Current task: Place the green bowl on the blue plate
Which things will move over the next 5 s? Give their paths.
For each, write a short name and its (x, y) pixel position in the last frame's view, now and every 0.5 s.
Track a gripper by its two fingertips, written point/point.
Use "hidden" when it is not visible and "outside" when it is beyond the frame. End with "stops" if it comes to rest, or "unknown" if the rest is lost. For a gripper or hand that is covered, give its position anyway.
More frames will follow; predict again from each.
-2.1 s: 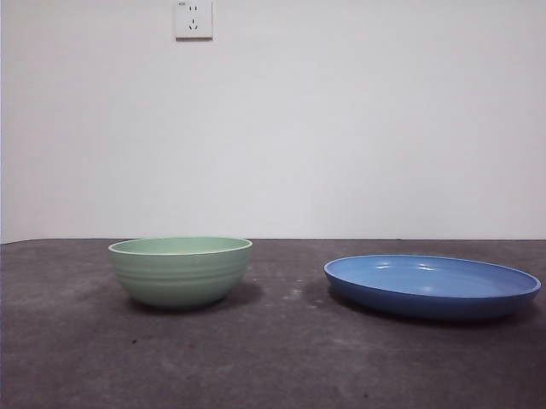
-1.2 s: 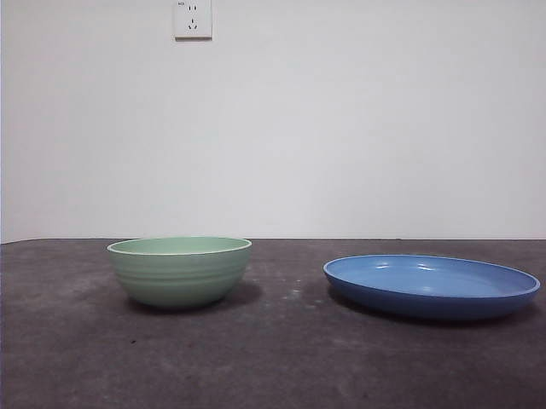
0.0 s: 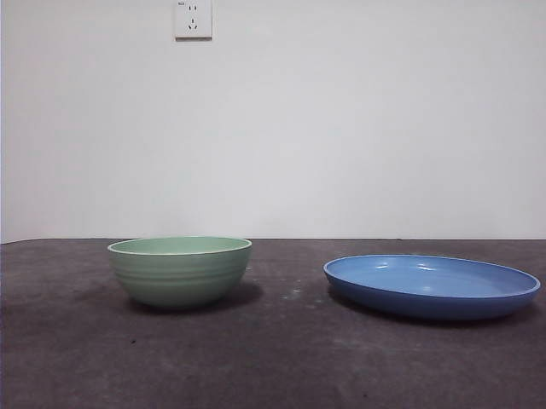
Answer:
green bowl: (180, 272) (180, 272) (180, 272) (180, 272) (180, 272) (180, 272) (180, 272) (180, 272) (182, 270) (185, 265) (248, 179)
left gripper: outside outside outside outside (24, 88)/(89, 38) (74, 150)/(140, 123) (92, 232)/(157, 218) (104, 266)/(151, 256) (120, 265)/(142, 258) (128, 256)/(138, 253) (189, 174)/(198, 171)

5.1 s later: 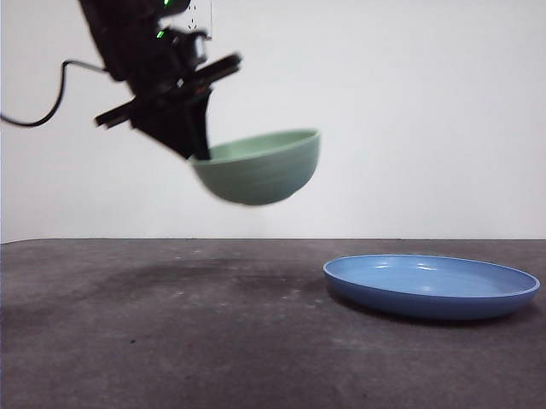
green bowl: (257, 167) (321, 144) (377, 193) (415, 244) (419, 257) (420, 262) stops
left gripper: (198, 163)/(206, 159) (259, 150)/(268, 145) (314, 198)/(321, 194) (349, 243)/(357, 241) (349, 254)/(364, 248) (340, 242)/(372, 232) (308, 161)/(344, 149) (260, 45)/(296, 24) (193, 33)/(229, 4) (139, 14)/(173, 0) (133, 20)/(167, 0)

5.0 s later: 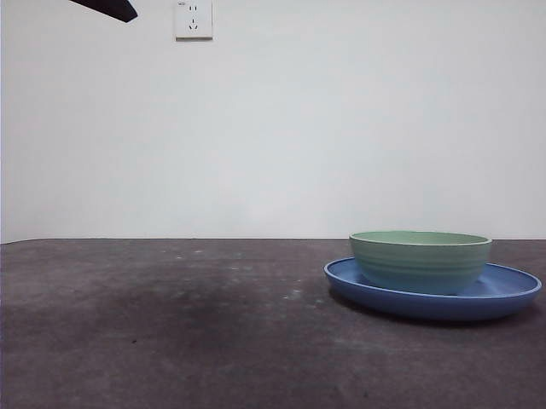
green bowl: (420, 262) (420, 262) (420, 262) (420, 262) (418, 261) (410, 254) (341, 203) (250, 218) (253, 255) (253, 265) (253, 265)
blue plate: (432, 287) (432, 287) (432, 287) (432, 287) (431, 287) (423, 280) (347, 228) (254, 246) (258, 283) (258, 291) (258, 291)
right gripper: outside outside (519, 200)/(544, 218) (494, 260)/(535, 275) (498, 272)/(522, 280) (499, 271)/(506, 275) (426, 225)/(433, 229) (341, 241)/(348, 245) (345, 272)/(353, 275) (341, 260)/(366, 269) (367, 173)/(406, 195)

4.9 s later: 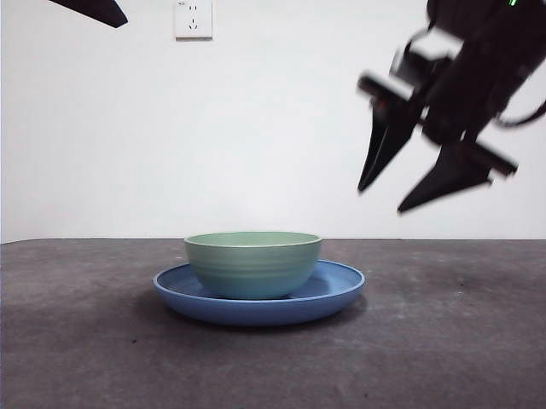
left gripper: (124, 24)/(159, 0) (124, 24)/(159, 0) (124, 24)/(159, 0) (126, 16)/(150, 0) (130, 1)/(136, 0) (130, 1)/(136, 0) outside outside outside outside outside
right gripper: (360, 191)/(400, 211) (416, 72)/(453, 107) (479, 4)/(507, 54) (483, 6)/(507, 44) (485, 18)/(492, 27) (481, 17)/(488, 26) stops

